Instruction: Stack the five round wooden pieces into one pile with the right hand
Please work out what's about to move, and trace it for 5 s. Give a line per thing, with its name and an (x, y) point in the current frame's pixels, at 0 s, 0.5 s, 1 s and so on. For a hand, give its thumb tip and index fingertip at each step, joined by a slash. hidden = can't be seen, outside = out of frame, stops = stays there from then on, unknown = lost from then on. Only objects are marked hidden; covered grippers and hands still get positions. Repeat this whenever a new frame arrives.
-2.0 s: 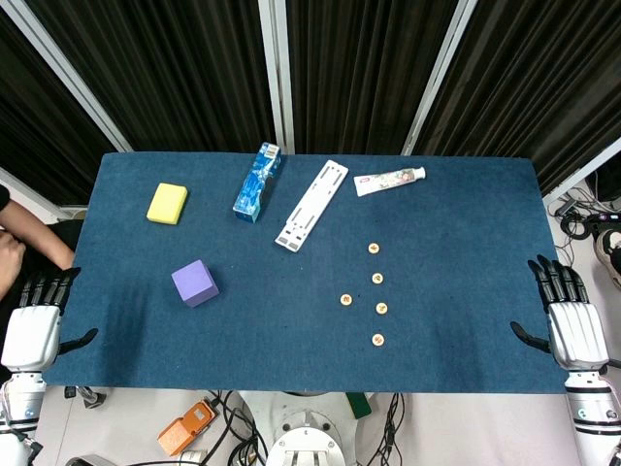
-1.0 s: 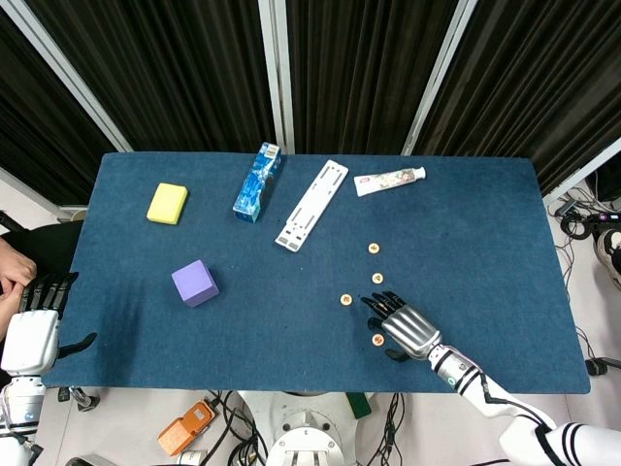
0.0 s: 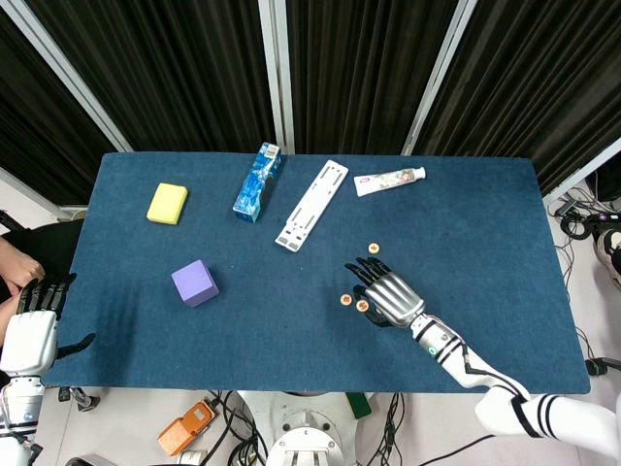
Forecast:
round wooden piece: (362, 306) (352, 299) (347, 298) stops
round wooden piece: hidden hidden hidden hidden (381, 308) (376, 305) (354, 298) (348, 297) stops
right robot hand: (366, 313)/(356, 298) (356, 306)/(346, 292) (351, 305)/(342, 290) (366, 304)/(355, 286) (382, 312)/(373, 296) (380, 312)/(372, 297) (358, 306)/(349, 291) (352, 304)/(343, 289) (350, 305)/(342, 289) (364, 293)/(356, 277) (387, 286)/(380, 272)

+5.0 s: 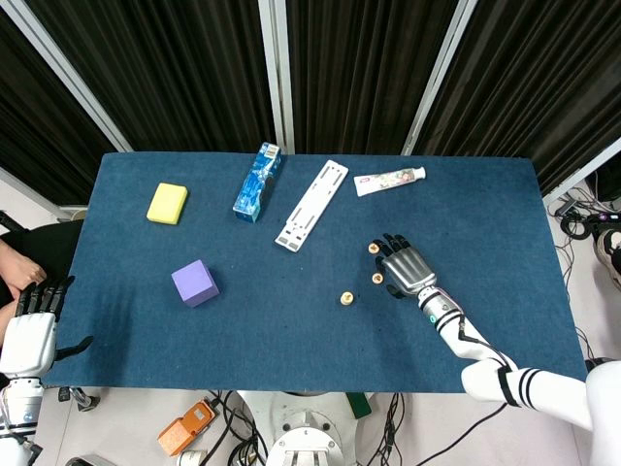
round wooden piece: (377, 278) (377, 278) (362, 284) (350, 295) stops
round wooden piece: (374, 249) (374, 249) hidden (374, 249) (374, 249) (374, 249) (374, 249) (374, 249) (374, 249) (372, 249) (365, 264)
right robot hand: (387, 286)/(380, 272) (381, 285)/(375, 272) (366, 291)/(359, 278) (354, 303)/(345, 288) (354, 303)/(345, 288) (354, 302)/(344, 287) (367, 286)/(357, 269) (382, 262)/(375, 243) (379, 257)/(373, 240) (375, 257)/(370, 242) (368, 271)/(361, 257)

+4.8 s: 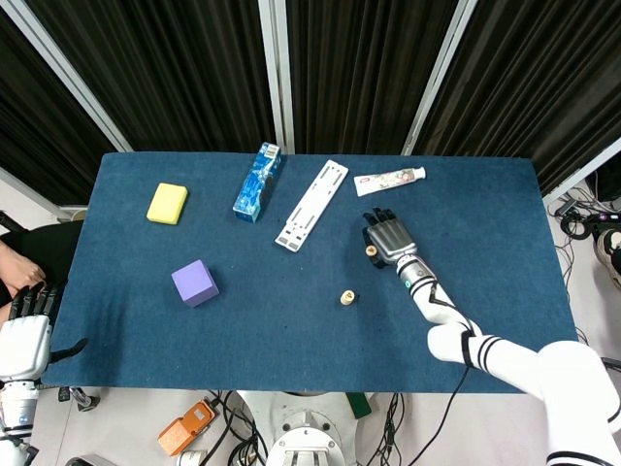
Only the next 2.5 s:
round wooden piece: (371, 250) (357, 283) (353, 290) (350, 294) stops
right robot hand: (374, 258)/(368, 244) (360, 291)/(351, 277) (356, 298)/(346, 284) (353, 302)/(343, 288) stops

